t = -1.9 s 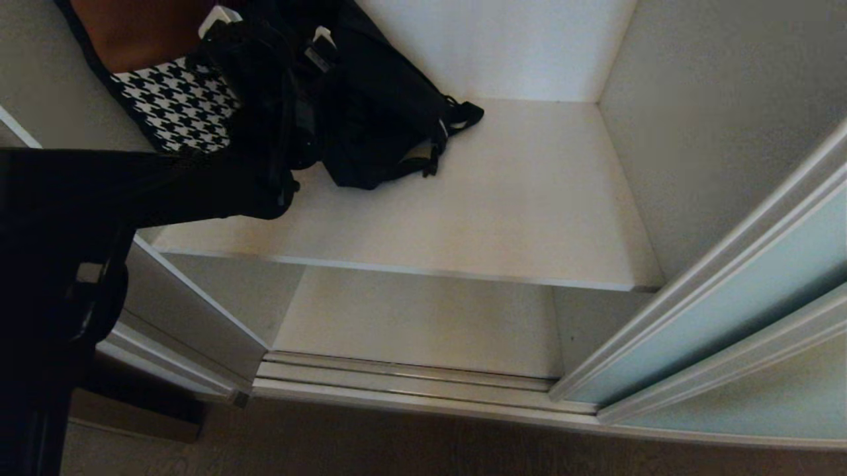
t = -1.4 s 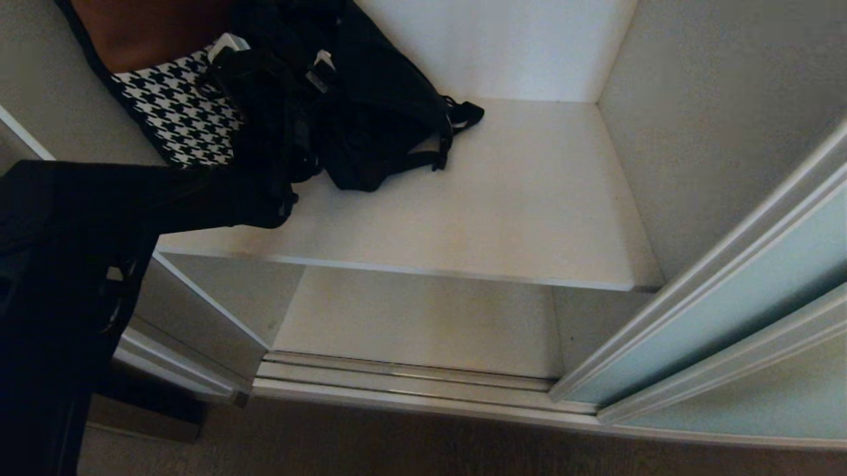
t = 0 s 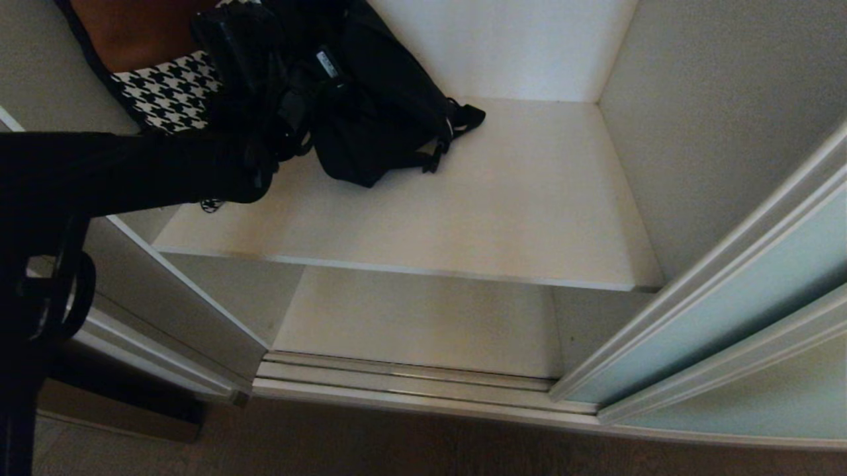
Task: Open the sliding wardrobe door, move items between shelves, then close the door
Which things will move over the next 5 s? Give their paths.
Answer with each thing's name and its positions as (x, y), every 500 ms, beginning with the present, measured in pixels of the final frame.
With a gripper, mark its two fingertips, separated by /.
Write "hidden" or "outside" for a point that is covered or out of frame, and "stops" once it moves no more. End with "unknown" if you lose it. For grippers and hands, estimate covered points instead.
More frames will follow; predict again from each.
black backpack: (363, 83) (370, 88) (354, 96) (301, 113) (220, 135) (149, 153) (149, 158) (140, 164) (137, 172) (122, 209) (109, 265)
robot's left gripper: (310, 57)/(318, 52) (325, 49)/(334, 47) (305, 32)/(315, 30) outside outside outside outside outside outside (7, 21)/(20, 19) outside/(4, 107)

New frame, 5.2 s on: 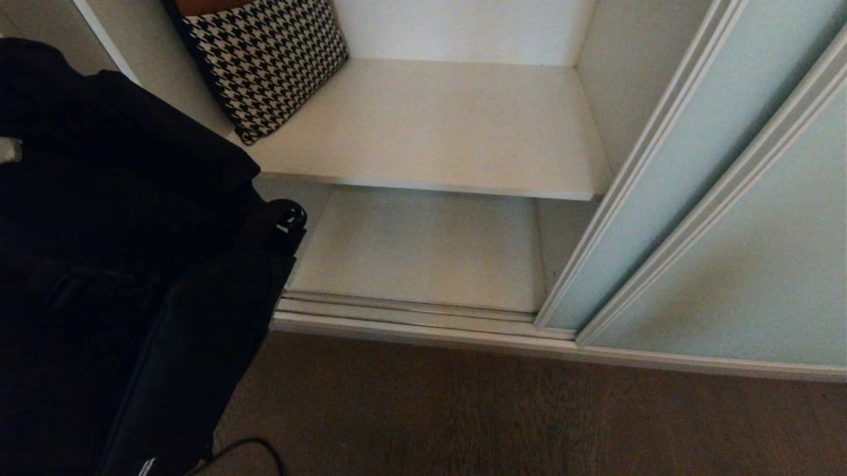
black backpack: (106, 284) (113, 290) (121, 282) (129, 279) (138, 284) (150, 305) (183, 325) (209, 315) (250, 280) (279, 279) (297, 258)
robot's left gripper: outside outside/(12, 159) (18, 169)/(30, 168) (40, 190)/(52, 189) (65, 215)/(76, 214) (96, 253)/(105, 251) (150, 273)/(156, 268) (208, 265)/(214, 259) (252, 233)/(256, 226) (280, 233)/(284, 226) (307, 206)/(310, 200)

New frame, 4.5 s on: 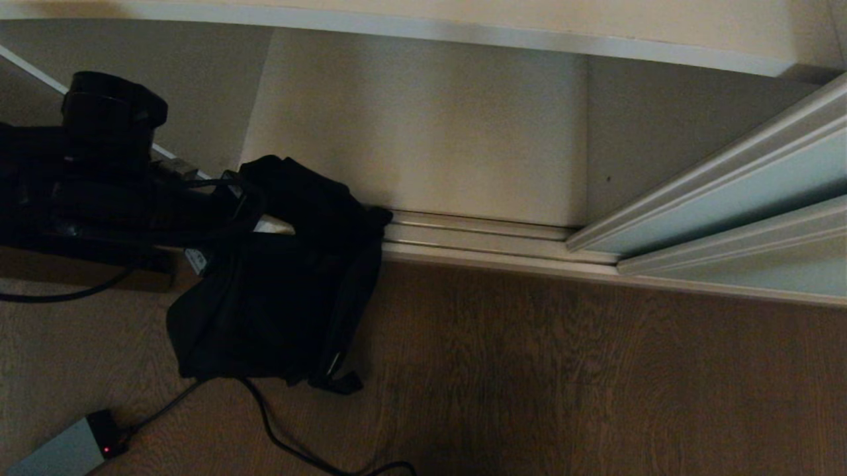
black backpack: (281, 279) (298, 256) (309, 239) (297, 222) (292, 199) (303, 160) (307, 162) (308, 158) (308, 153) (308, 159) (304, 161)
robot's left gripper: (282, 231)/(286, 224) (308, 204)/(311, 198) (312, 157)/(314, 152) (291, 119)/(292, 113) (285, 80)/(287, 75) (280, 64)/(282, 60) (286, 80)/(288, 76) (282, 67)/(284, 64) (277, 57)/(280, 54) (278, 59)/(281, 55) (270, 58)/(273, 55)

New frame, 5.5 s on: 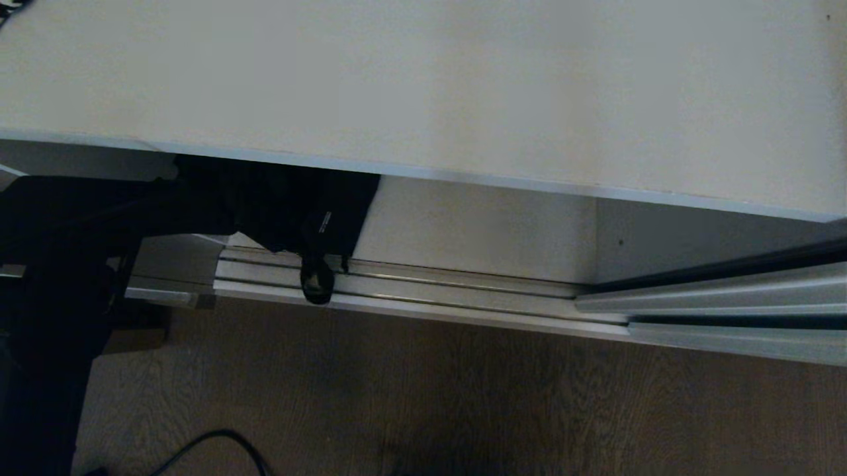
black backpack: (295, 157) (275, 147) stops
robot's left gripper: (243, 53)/(247, 50) (211, 45)/(215, 42) (218, 72)/(233, 60) (227, 75)/(258, 55) (223, 78)/(265, 58) (218, 64)/(263, 43) (225, 46)/(278, 42) (200, 59)/(256, 59) (188, 44)/(251, 52) (199, 26)/(265, 42) (223, 29)/(266, 38)

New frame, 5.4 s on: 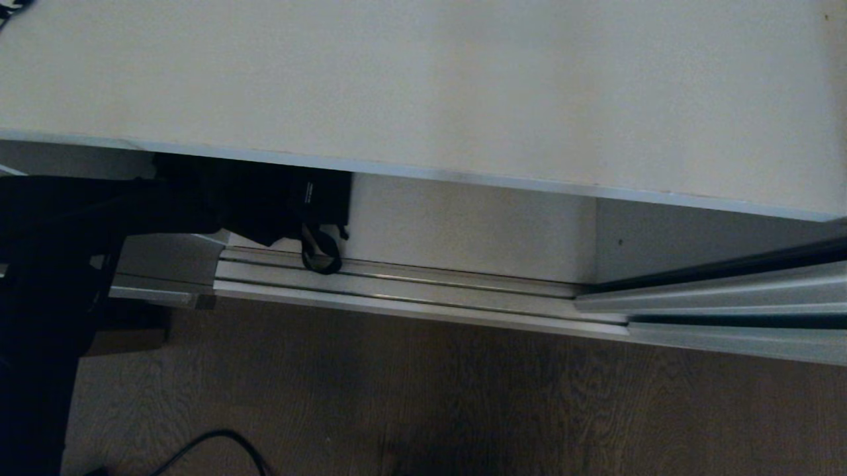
black backpack: (271, 147) (272, 141) (273, 135) (275, 104) stops
robot's left gripper: (252, 53)/(253, 53) (258, 67)/(259, 67) (259, 68)/(259, 68) (259, 70)/(260, 70) (265, 100)/(266, 100) (262, 121)/(263, 121) (234, 184)/(235, 184) (66, 171)/(67, 171) outside outside outside

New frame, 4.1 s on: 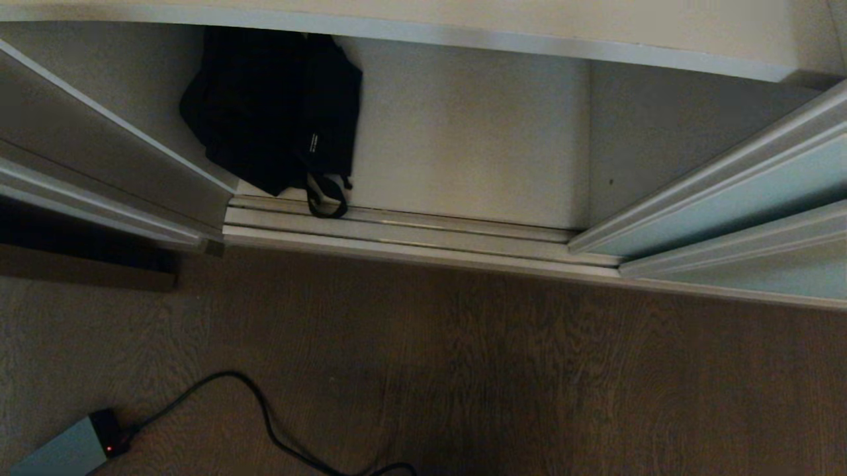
black backpack: (275, 104) (275, 104) (275, 104) (278, 108) (289, 128) (305, 156) (318, 186) (328, 213) (333, 229) (334, 235) (335, 237)

